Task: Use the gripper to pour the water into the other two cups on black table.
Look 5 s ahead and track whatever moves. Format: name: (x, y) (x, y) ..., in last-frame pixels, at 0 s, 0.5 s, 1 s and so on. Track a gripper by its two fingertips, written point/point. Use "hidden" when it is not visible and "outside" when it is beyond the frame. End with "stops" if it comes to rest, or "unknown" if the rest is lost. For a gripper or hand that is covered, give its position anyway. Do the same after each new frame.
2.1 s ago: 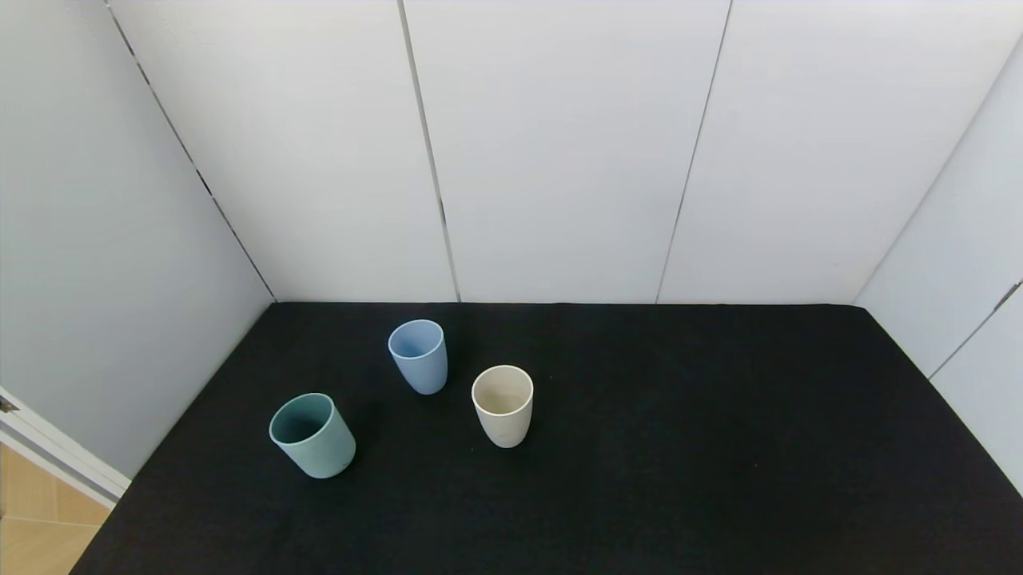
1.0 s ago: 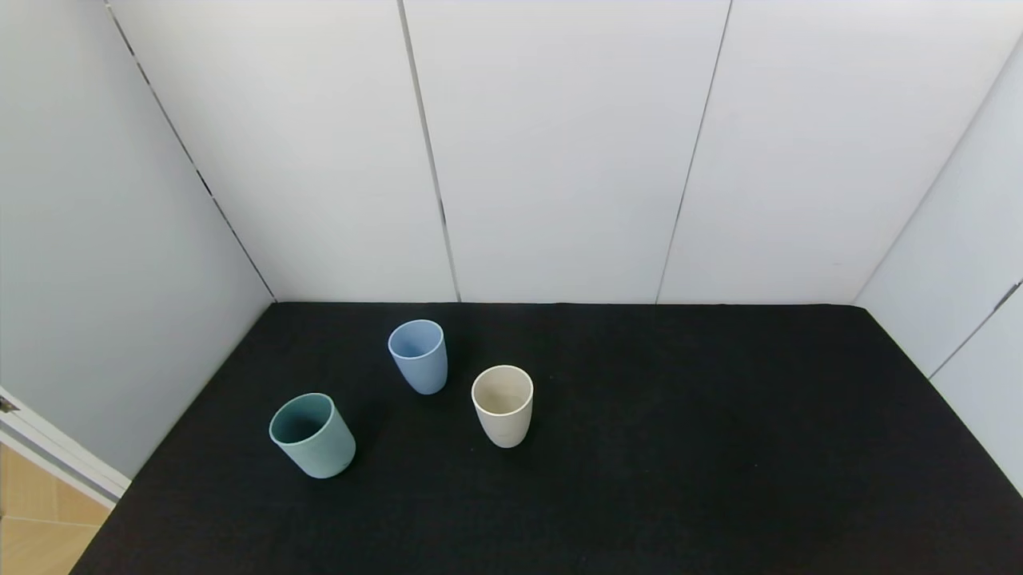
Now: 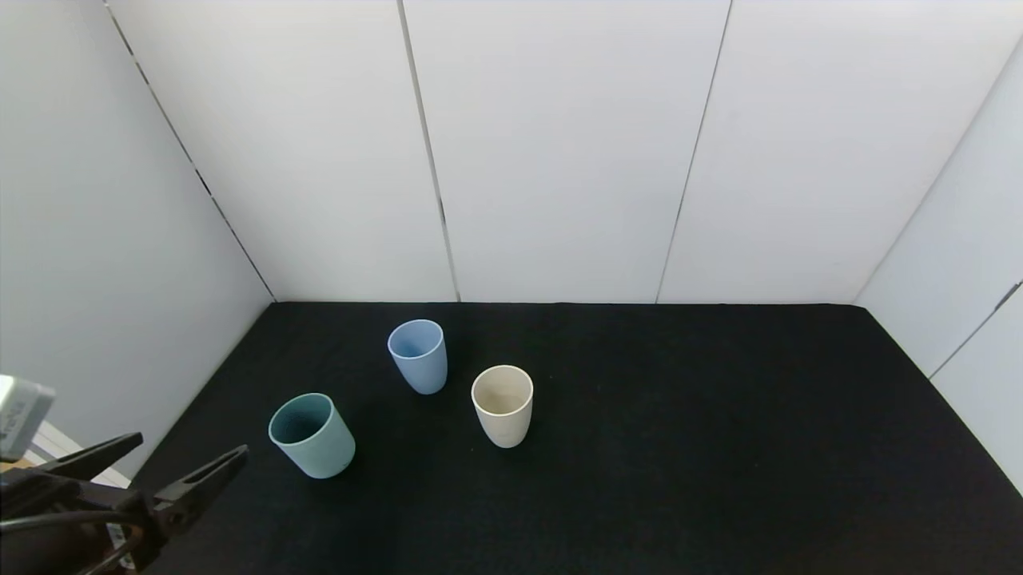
teal cup: (313, 436) (313, 436) (313, 436) (313, 436) (313, 436) (313, 436) (313, 436) (311, 435) (305, 431) (308, 409) (315, 360)
robot's left gripper: (130, 442)/(233, 452) (191, 479)/(280, 486) (218, 494)/(300, 496) (244, 475)/(320, 477) (269, 465)/(338, 469) (276, 432)/(344, 436) (283, 418)/(349, 422) (293, 420)/(341, 423) (291, 417)/(336, 419) (295, 401)/(340, 405) (300, 344)/(344, 351)

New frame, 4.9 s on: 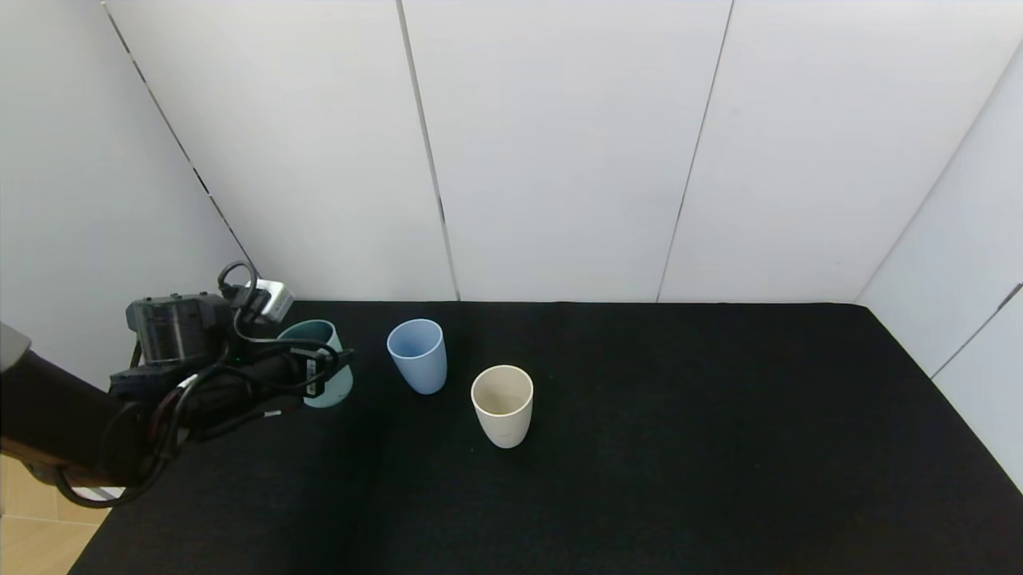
teal cup: (315, 363) (316, 339) (316, 316) (320, 308) (326, 310) (331, 313) (344, 315) (358, 318) (363, 318) (366, 314) (366, 309)
robot's left gripper: (300, 353)/(344, 360) (295, 303)/(339, 318) (292, 284)/(336, 309) (303, 280)/(344, 314) (299, 283)/(336, 322) (314, 296)/(346, 339) (325, 303)/(352, 346) (338, 304)/(360, 348) (344, 304)/(363, 348) (344, 295)/(358, 341) (344, 288)/(356, 335)

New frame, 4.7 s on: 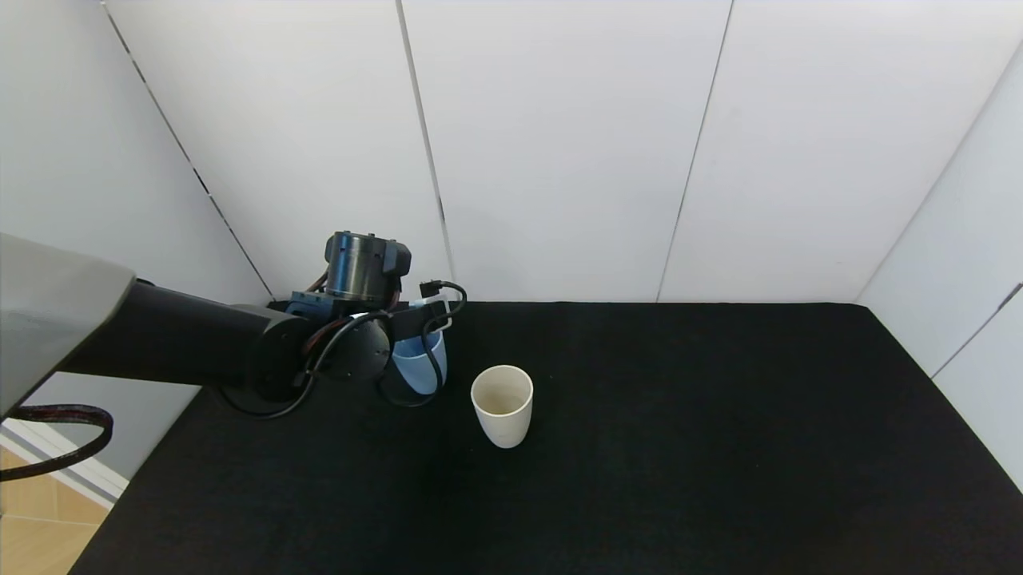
teal cup: (366, 313) (366, 307) (364, 311) (362, 315) (342, 318) (367, 342) (401, 369) (431, 392) (440, 397) (440, 393) (429, 373)
robot's left gripper: (345, 294)/(358, 340) (344, 288)/(356, 335) (342, 290)/(355, 336) (339, 299)/(364, 342) (325, 300)/(355, 344) (349, 301)/(380, 352) (387, 322)/(413, 375) (413, 343)/(432, 396) (422, 356)/(438, 408) (420, 353)/(434, 406) (421, 330)/(432, 383)

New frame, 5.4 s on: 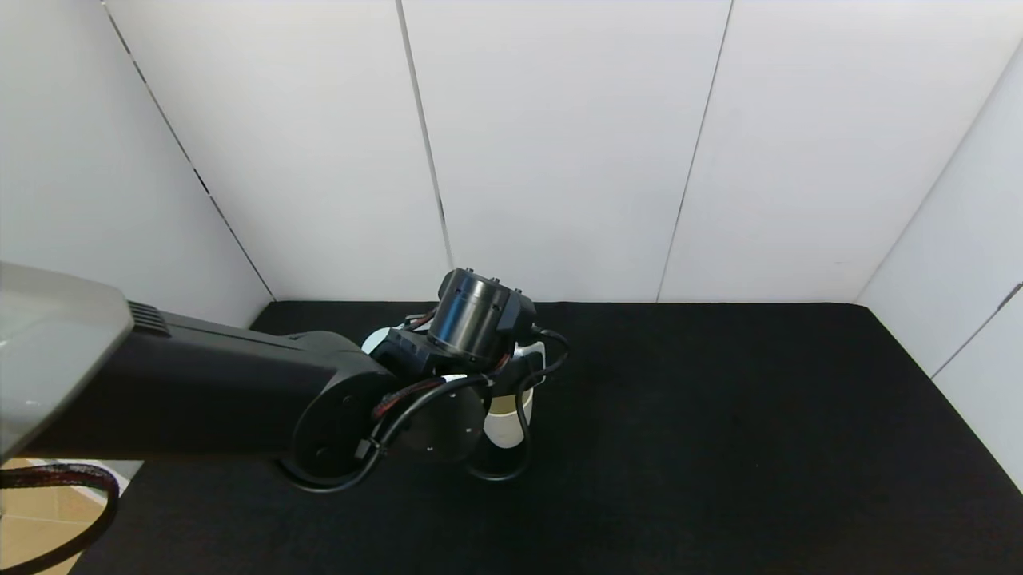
teal cup: (422, 364) (428, 360) (434, 351) (434, 358) (433, 368) (420, 372) (367, 363) (347, 388) (320, 356) (328, 377) (336, 398)
robot's left gripper: (427, 322)/(433, 375) (435, 323)/(434, 376) (444, 316)/(438, 368) (451, 306)/(445, 359) (440, 327)/(443, 379) (402, 332)/(421, 382) (341, 335)/(391, 370) (325, 363)/(387, 375) (303, 338)/(362, 344) (305, 361)/(358, 363) (322, 391)/(370, 392)

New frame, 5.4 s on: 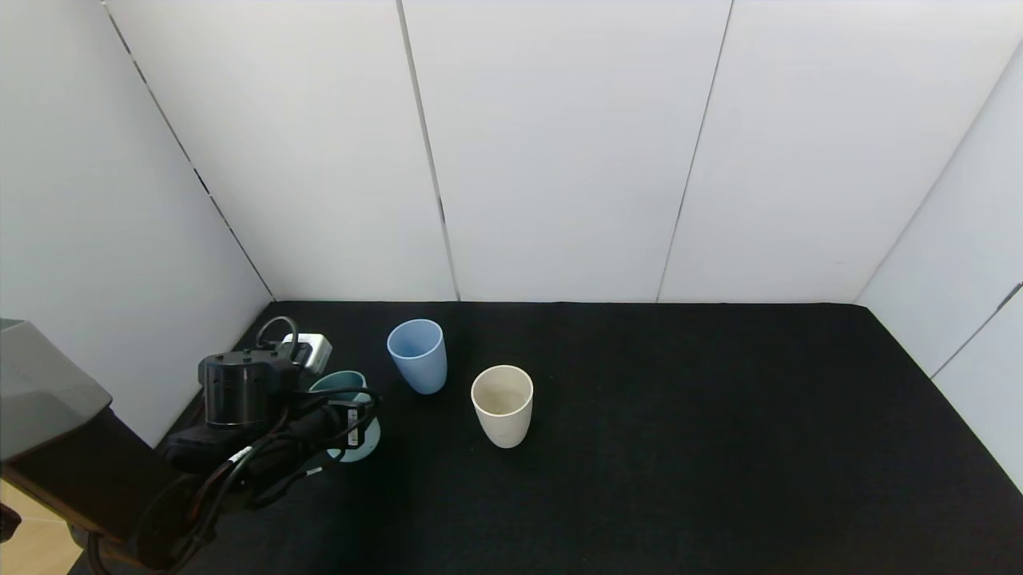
robot's left gripper: (324, 402)/(371, 404) (323, 406)/(374, 408) (317, 405)/(379, 407) (311, 398)/(378, 401) (290, 382)/(364, 387) (232, 375)/(322, 384) (108, 441)/(224, 454) outside/(96, 532) outside outside outside

